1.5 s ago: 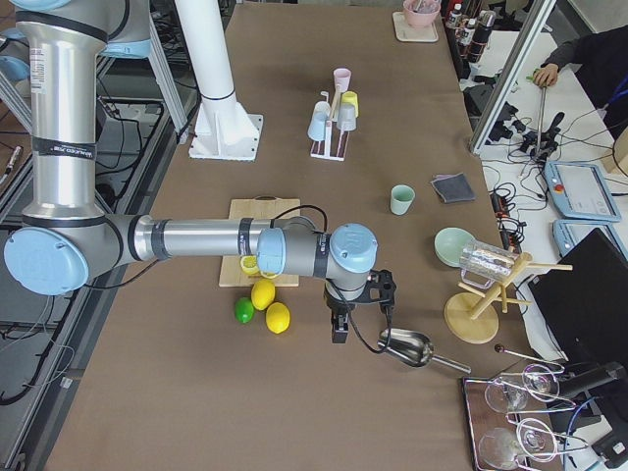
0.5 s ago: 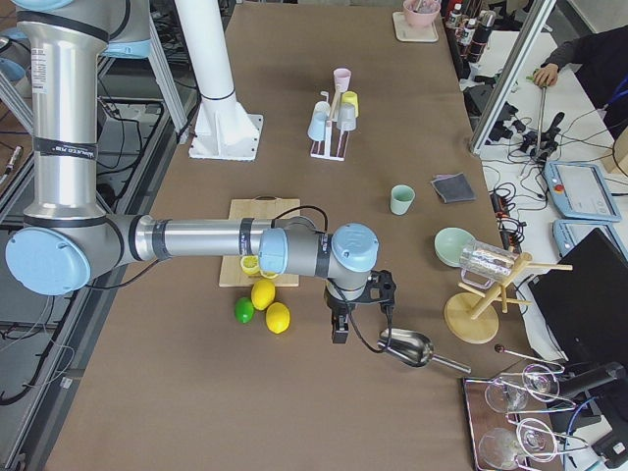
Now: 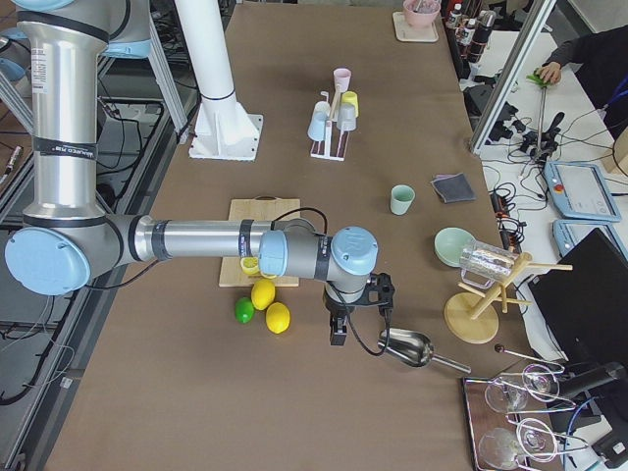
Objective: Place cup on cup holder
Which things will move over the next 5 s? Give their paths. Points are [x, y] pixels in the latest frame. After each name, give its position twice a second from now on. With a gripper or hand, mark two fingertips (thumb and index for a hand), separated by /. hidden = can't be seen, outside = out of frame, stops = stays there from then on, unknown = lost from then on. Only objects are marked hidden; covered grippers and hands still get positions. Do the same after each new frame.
person's hand: [557, 80]/[546, 83] [582, 67]/[576, 73] [607, 54]/[606, 63] [624, 46]/[626, 56] [623, 50]/[626, 57] [623, 52]/[626, 57] outside outside outside outside outside
robot's left gripper: outside outside outside outside outside outside/[353, 4] [363, 3]/[363, 13] [364, 29]/[363, 43] [361, 28]/[360, 44] [353, 34]/[351, 50] [353, 43]/[346, 56]
robot's right gripper: [334, 303]/[335, 337] [334, 303]/[335, 338] [333, 305]/[333, 340] [332, 308]/[331, 343] [332, 309]/[332, 343] [332, 308]/[332, 343] [334, 304]/[335, 339] [352, 273]/[357, 304] [367, 223]/[375, 249] [375, 193]/[384, 217] [396, 182]/[406, 205]

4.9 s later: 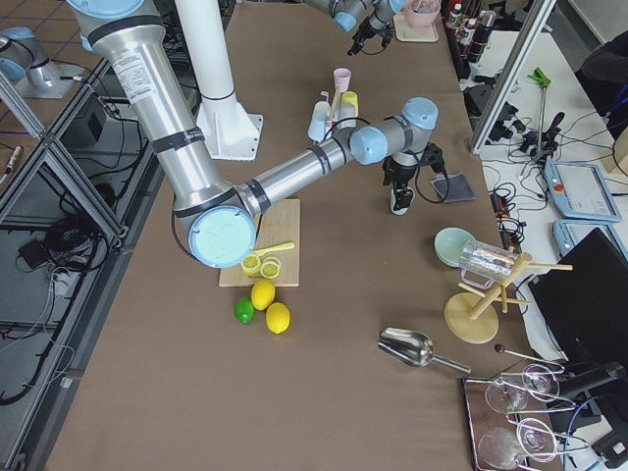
pink cup: [341, 80] [341, 80] [341, 80] [341, 80] hidden hidden hidden hidden [342, 62] [338, 59] [332, 55]
robot's left gripper: [353, 41]/[347, 54] [354, 53]/[346, 64] [352, 65]/[345, 75] [350, 73]/[343, 83] [347, 75]/[339, 86] [342, 73]/[334, 83] [341, 71]/[334, 79] [349, 67]/[342, 74] [345, 63]/[335, 67] [341, 58]/[330, 61] [335, 53]/[323, 55]
robot's right gripper: [391, 184]/[401, 206] [415, 179]/[424, 201] [424, 173]/[434, 192] [427, 172]/[437, 190] [415, 181]/[425, 198] [410, 183]/[420, 201] [403, 188]/[412, 206] [398, 190]/[408, 207] [396, 196]/[409, 211] stops

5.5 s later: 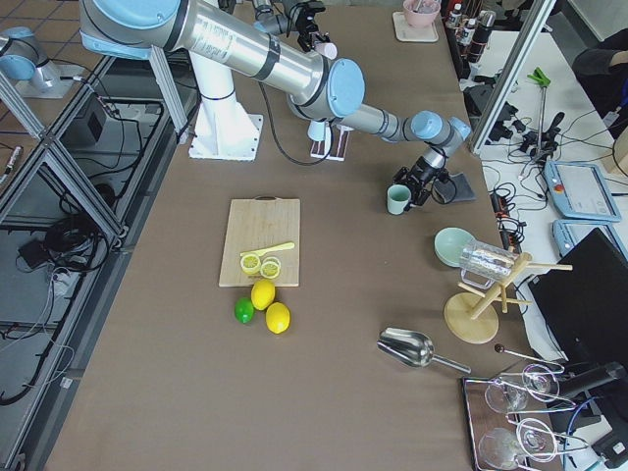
mint green cup: [398, 199] [398, 199] [398, 200] [398, 200] [402, 193] [418, 164] [434, 134] [441, 114] hidden hidden hidden
pink cup: [326, 51] hidden hidden hidden hidden hidden [331, 82] [324, 95] [321, 100] stops
robot's left gripper: [331, 59]/[318, 62] [330, 71]/[318, 76] [331, 75]/[320, 80] [336, 76]/[325, 81] [336, 81]/[326, 86] [336, 83]/[326, 88] [336, 86]/[325, 91] [336, 84]/[322, 91] [339, 72]/[324, 78] [351, 52]/[337, 59] [366, 29]/[359, 37]
robot's right gripper: [391, 195]/[403, 210] [389, 194]/[403, 209] [389, 195]/[404, 210] [389, 198]/[402, 209] [399, 187]/[412, 199] [414, 163]/[428, 174] [428, 134]/[443, 146] [434, 111]/[449, 125] [438, 93]/[453, 107] [428, 78]/[442, 93] [396, 72]/[410, 85]

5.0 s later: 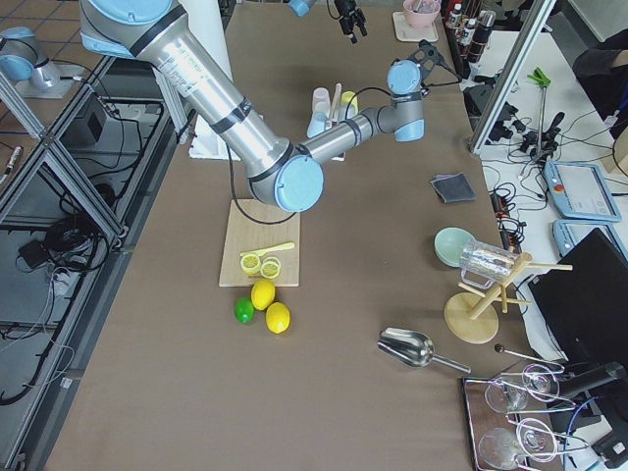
mint green cup: hidden hidden [358, 91] [357, 94] [354, 98] [352, 102] [352, 103] [351, 104] [351, 105] [350, 109] [347, 121]
person's hand: [623, 54]/[626, 60] [624, 60]/[626, 67] [624, 66]/[626, 74] [625, 69]/[626, 77] [626, 70]/[626, 78] [621, 74]/[622, 82] [612, 86]/[610, 94] [602, 99]/[598, 107] [596, 106]/[590, 113] stops
robot's left gripper: [366, 29]/[359, 37] [363, 15]/[365, 25] [361, 0]/[363, 10] outside/[359, 3] outside/[352, 0] outside outside stops
robot's right gripper: [396, 72]/[410, 85] [367, 82]/[382, 94] [353, 86]/[367, 96] [352, 88]/[367, 98] [348, 94]/[362, 104] [347, 97]/[361, 107] stops

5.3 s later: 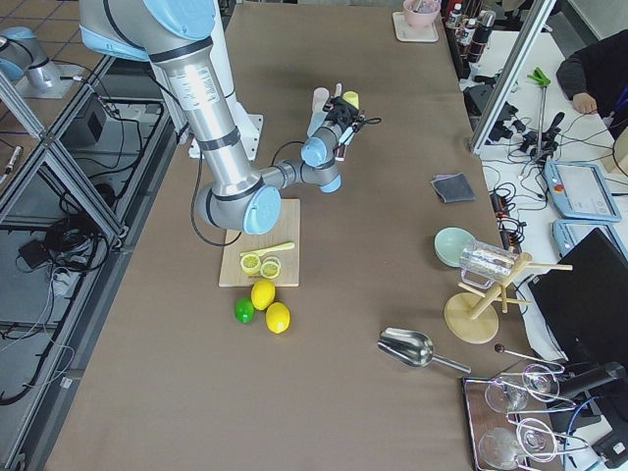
robot's right gripper: [344, 96]/[364, 110] [360, 94]/[380, 108] [385, 97]/[404, 113] [388, 116]/[404, 133] [375, 142]/[386, 161] [365, 184]/[372, 204] [340, 230]/[346, 255] [325, 292]/[330, 327] [331, 312]/[335, 348] stops

